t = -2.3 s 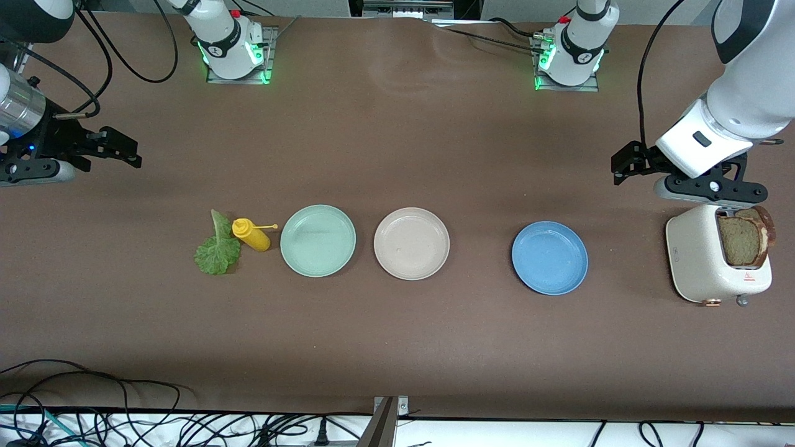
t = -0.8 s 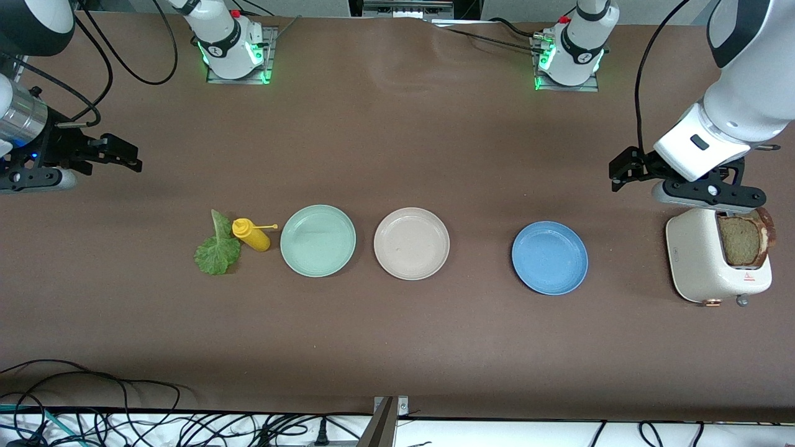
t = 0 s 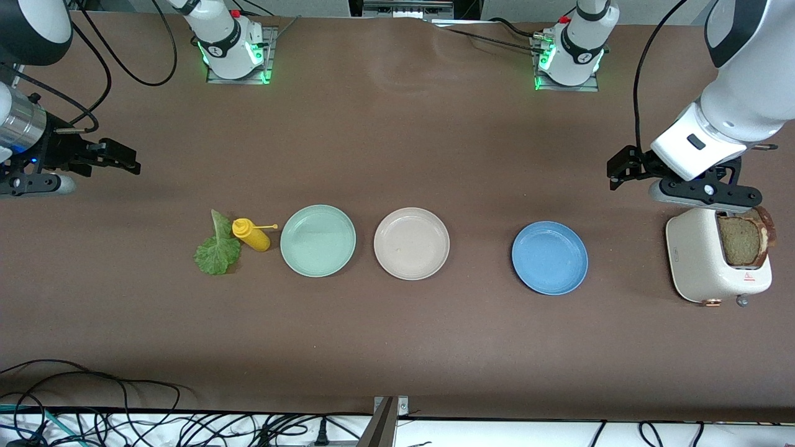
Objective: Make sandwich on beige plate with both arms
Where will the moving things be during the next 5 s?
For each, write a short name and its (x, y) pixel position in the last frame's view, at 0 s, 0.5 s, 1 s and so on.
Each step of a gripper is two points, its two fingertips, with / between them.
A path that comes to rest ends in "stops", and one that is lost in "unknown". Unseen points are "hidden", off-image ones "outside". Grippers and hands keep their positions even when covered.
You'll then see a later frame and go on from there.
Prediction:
robot's right gripper: (92, 173)/(137, 170) (90, 173)/(134, 171) (86, 172)/(130, 169) (87, 173)/(131, 170) (82, 173)/(126, 171) (80, 176)/(124, 174) (76, 181)/(121, 180) (70, 185)/(116, 182) (70, 184)/(116, 182) (69, 185)/(115, 182) (77, 189)/(123, 187)

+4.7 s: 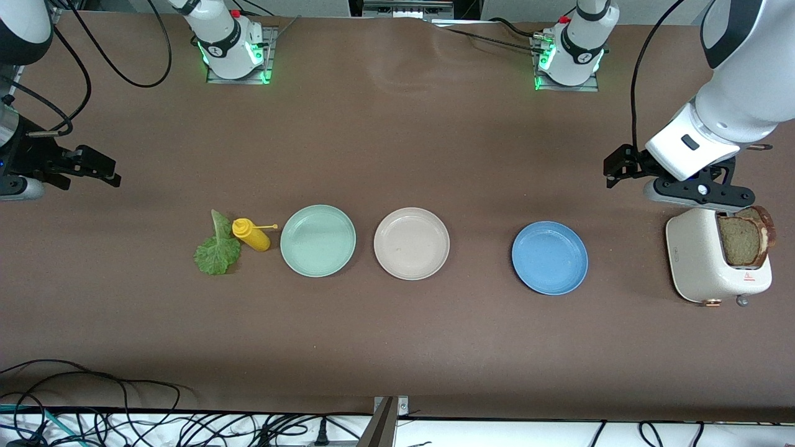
green lettuce leaf: (217, 247) (217, 247) (217, 247) (217, 247) (217, 247) (218, 247) (219, 248) (214, 248) (179, 232) (151, 211) (141, 200)
robot's left gripper: (610, 183)/(661, 190) (622, 194)/(672, 200) (676, 219)/(726, 219) (687, 233)/(735, 232) (703, 243)/(749, 243) (716, 241)/(762, 241) (715, 241)/(761, 241) (715, 241)/(760, 241) (722, 239)/(768, 239) (727, 235)/(760, 233) (735, 236)/(742, 235)
robot's right gripper: (71, 186)/(117, 183) (86, 194)/(130, 191) (124, 212)/(162, 210) (151, 221)/(187, 219) (182, 230)/(214, 227) (197, 234)/(228, 232) (205, 235)/(228, 233) (215, 234)/(217, 233) (174, 217)/(176, 217) (145, 190)/(147, 190) (134, 173)/(137, 173)

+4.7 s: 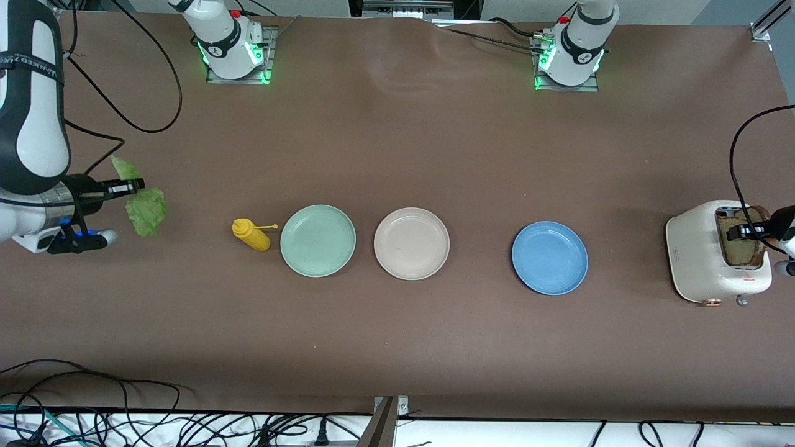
green lettuce leaf: (143, 202) (140, 198) (137, 194) (150, 197) (204, 201) (254, 212) (280, 221) (299, 226) (320, 231) (347, 241) (385, 247)
slice of brown bread: (740, 241) (721, 242) (701, 243) (583, 234) (471, 236) (415, 237) (406, 237) (410, 240) stops
robot's left gripper: (729, 236)/(748, 234) (739, 235)/(746, 235) (722, 233)/(728, 234) (584, 224)/(589, 225) (461, 230)/(465, 231) (415, 232)/(418, 232) (413, 232)/(415, 233) (414, 234)/(423, 238) (439, 244)/(459, 257) (485, 247)/(511, 266) (541, 231)/(578, 248)
robot's right gripper: (139, 182)/(141, 182) (135, 173)/(137, 173) (132, 173)/(134, 173) (148, 177)/(151, 177) (208, 176)/(210, 176) (265, 191)/(267, 191) (288, 201)/(290, 201) (311, 208)/(314, 208) (324, 213)/(326, 214) (353, 225)/(355, 226) (393, 234)/(395, 235)

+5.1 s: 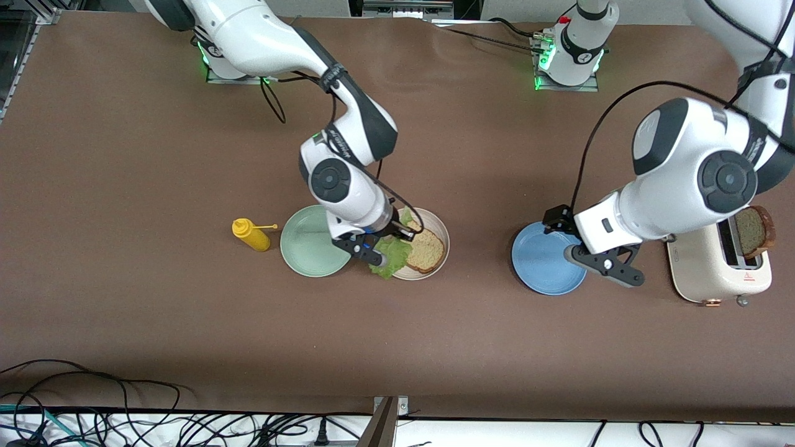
green lettuce leaf: (391, 248) (406, 246) stops
robot's left gripper: (548, 229)/(587, 246) (577, 221)/(622, 237) (597, 221)/(645, 236) (603, 222)/(651, 235) (621, 224)/(669, 234) (620, 224)/(669, 234) (621, 224)/(670, 234) (635, 222)/(684, 231) (634, 189)/(686, 197) stops
robot's right gripper: (400, 235)/(402, 235) (414, 232)/(418, 234) (391, 218)/(417, 231) (302, 209)/(336, 226) (230, 206)/(269, 214) (172, 212)/(210, 213) (169, 214)/(204, 197) (182, 229)/(211, 203) (201, 237)/(221, 206) (225, 243)/(241, 213) (235, 244)/(249, 214)

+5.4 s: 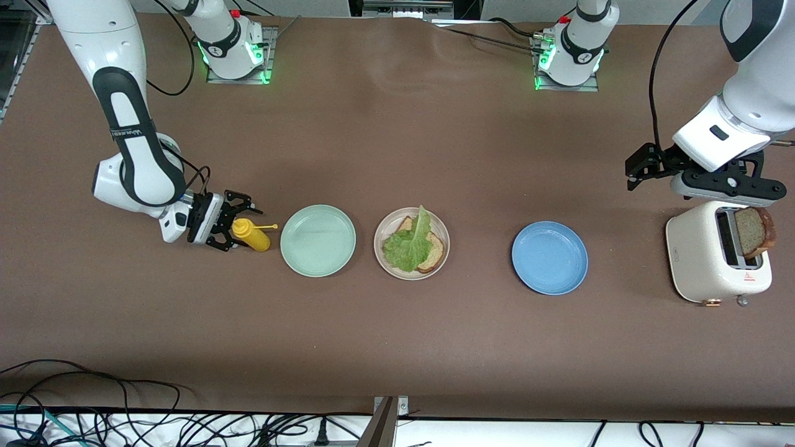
yellow mustard bottle: (251, 235) (255, 233) (257, 235) (258, 240) (261, 246) (301, 233) (336, 215) (347, 198) (351, 192) stops
robot's right gripper: (247, 243)/(260, 213) (256, 244)/(267, 220) (260, 246)/(267, 231) (260, 247)/(263, 239) (262, 248)/(265, 242) (289, 229)/(294, 224) (320, 208)/(326, 204) (335, 197)/(341, 194) (338, 186)/(344, 183) stops

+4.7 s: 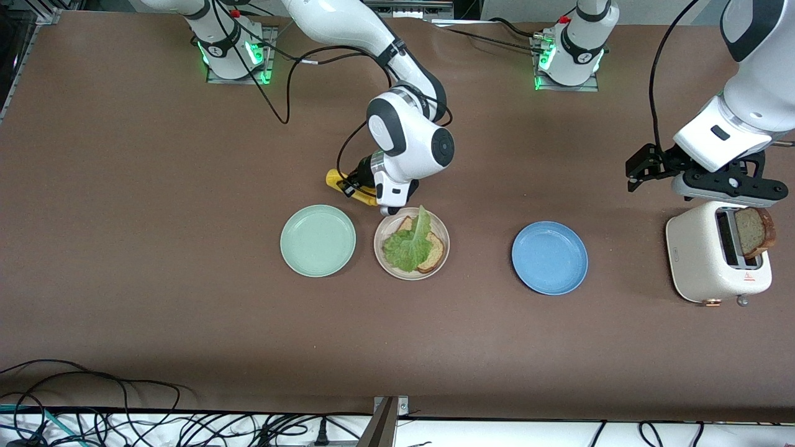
yellow mustard bottle: (354, 190) (351, 193) (323, 204) (295, 216) (259, 217) (223, 217) (226, 222) (239, 229) stops
robot's right gripper: (339, 185)/(343, 181) (337, 189)/(340, 184) (318, 194)/(323, 189) (276, 205)/(282, 200) (231, 217)/(236, 210) (218, 219)/(221, 212) (229, 229)/(230, 222) (247, 235)/(248, 229) (250, 236)/(251, 231) (246, 246)/(250, 221) (228, 241)/(234, 208)

